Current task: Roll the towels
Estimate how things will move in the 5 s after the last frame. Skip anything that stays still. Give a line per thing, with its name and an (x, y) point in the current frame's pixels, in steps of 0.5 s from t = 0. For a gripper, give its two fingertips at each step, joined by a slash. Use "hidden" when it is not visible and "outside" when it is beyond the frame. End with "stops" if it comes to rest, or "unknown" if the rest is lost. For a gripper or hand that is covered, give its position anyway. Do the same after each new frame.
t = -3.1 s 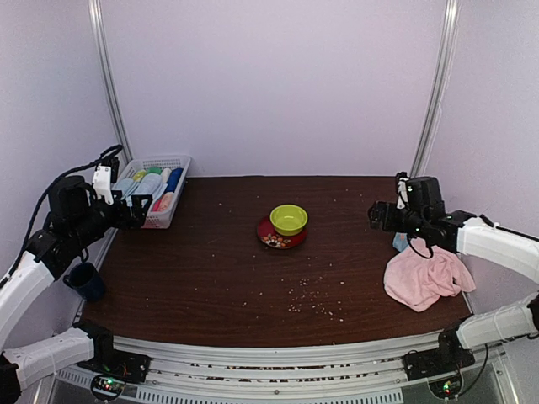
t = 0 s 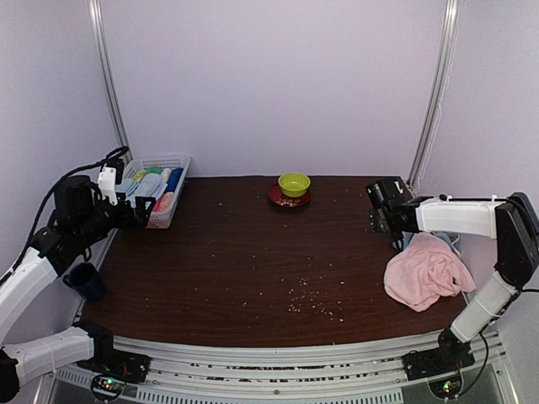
pink towel: (426, 273) (426, 273) (426, 273) (420, 270) (385, 256) (336, 250) (336, 250) (336, 250) (336, 250) (339, 244) (350, 230)
blue polka-dot towel: (425, 247) (425, 247) (425, 247) (419, 243) (374, 220) (296, 196) (297, 242) (289, 250) (280, 263) (286, 260) (299, 254)
right gripper: (371, 215)/(376, 232) (386, 230)/(391, 244) (388, 234)/(394, 245) (379, 234)/(384, 239) (337, 199)/(341, 203) (324, 141)/(324, 148) (319, 225)/(321, 231) (285, 246)/(291, 256) (292, 254)/(303, 265) (329, 250)/(334, 256) (333, 242)/(338, 248)

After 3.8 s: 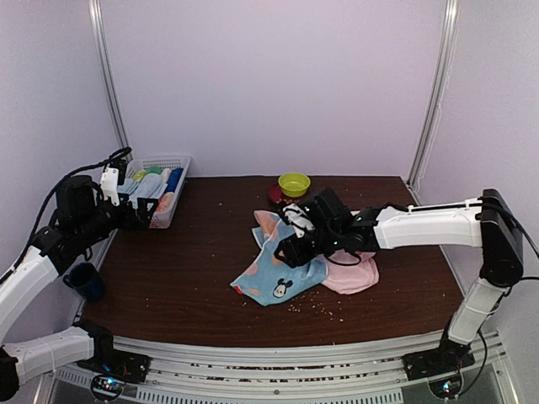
pink towel: (336, 250) (336, 250) (345, 233) (358, 225) (372, 217) (385, 210) (392, 206) stops
blue polka-dot towel: (280, 263) (280, 263) (298, 255) (301, 251) (305, 247) (308, 243) stops
right gripper: (275, 253)/(288, 266) (324, 256)/(331, 263) (337, 239)/(341, 244) (325, 248)/(333, 256) (314, 258)/(324, 269) (302, 267)/(315, 281) (298, 271)/(313, 286) (302, 268)/(317, 284) (306, 266)/(320, 282) (310, 264)/(324, 280) (314, 262)/(328, 278)

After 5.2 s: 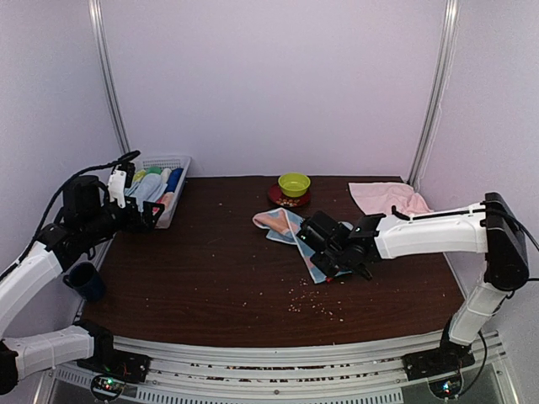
blue polka-dot towel: (310, 242) (310, 242) (310, 242) (310, 242) (309, 240) (304, 234) (320, 227) (338, 233) (351, 236) stops
left gripper: (164, 205)/(153, 226) (164, 205)/(153, 226) (164, 205)/(153, 226) (164, 205)/(153, 226) (167, 208)/(155, 228) (176, 215)/(163, 234) (222, 225)/(208, 242) (257, 232)/(241, 247) (270, 249)/(251, 259) (278, 249)/(261, 259) (282, 239)/(274, 252)
right gripper: (315, 261)/(329, 277) (309, 294)/(325, 301) (310, 294)/(328, 300) (310, 289)/(326, 294) (314, 278)/(322, 280) (316, 255)/(322, 258) (360, 222)/(363, 228) (378, 223)/(381, 228) (390, 224)/(392, 229) (395, 222)/(398, 228) (396, 222)/(399, 227)

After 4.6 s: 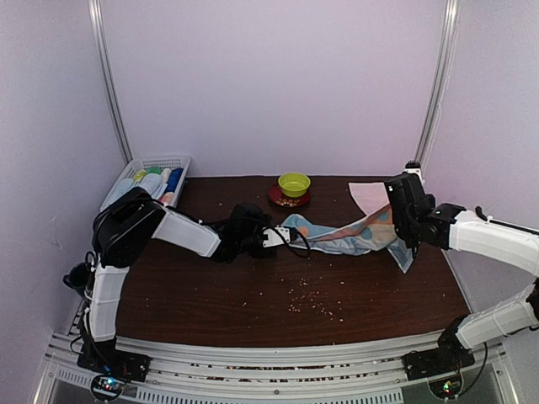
blue polka-dot towel: (355, 236) (355, 236) (355, 235) (350, 235) (324, 239) (302, 248) (289, 240) (283, 241) (284, 244) (283, 238) (284, 240)
left gripper: (280, 247)/(264, 257) (283, 237)/(278, 251) (282, 236)/(279, 245) (278, 230)/(277, 235) (253, 215)/(251, 220) (212, 216)/(211, 220) (179, 209)/(179, 214) (187, 211)/(187, 216) (221, 218)/(219, 222) (229, 208)/(227, 212) (221, 214)/(219, 218)
right gripper: (396, 222)/(398, 228) (397, 221)/(399, 227) (396, 218)/(398, 224) (394, 210)/(395, 216) (386, 194)/(386, 199) (382, 195)/(382, 200) (381, 194)/(383, 199) (369, 198)/(371, 203) (341, 204)/(343, 209) (337, 202)/(339, 207) (347, 211)/(349, 216)

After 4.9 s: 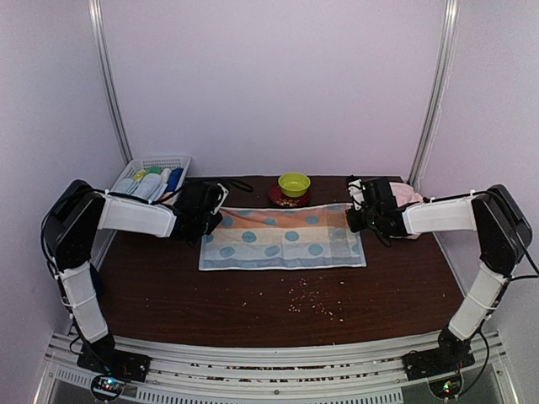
blue polka-dot towel: (284, 239) (285, 243) (285, 247) (286, 249) (287, 250) (290, 253) stops
left gripper: (221, 213)/(219, 217) (221, 220)/(219, 224) (221, 227)/(220, 231) (219, 232)/(218, 236) (217, 240)/(215, 244) (220, 247)/(217, 253) (223, 248)/(217, 258) (225, 248)/(216, 263) (227, 248)/(215, 267) (220, 245)/(210, 266) (213, 254)/(204, 276)
right gripper: (347, 210)/(349, 215) (350, 215)/(352, 220) (354, 219)/(356, 225) (355, 224)/(357, 229) (356, 228)/(357, 233) (357, 230)/(359, 236) (360, 231)/(363, 242) (363, 232)/(367, 249) (366, 234)/(369, 255) (363, 240)/(364, 259) (366, 248)/(369, 260)

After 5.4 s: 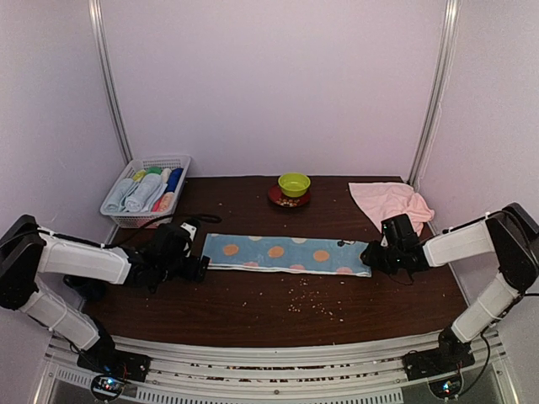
blue polka-dot towel: (288, 255) (288, 255) (289, 255) (295, 254) (310, 253) stops
left gripper: (209, 258)/(201, 280) (207, 250)/(201, 274) stops
right gripper: (361, 255)/(368, 266) (365, 258)/(371, 268) (366, 260)/(369, 266) (371, 254)/(374, 259) (382, 241)/(383, 246) (384, 249)/(385, 259) (387, 254)/(388, 265) (386, 256)/(387, 265) (385, 249)/(386, 257) (384, 243)/(385, 250) (384, 239)/(384, 246)

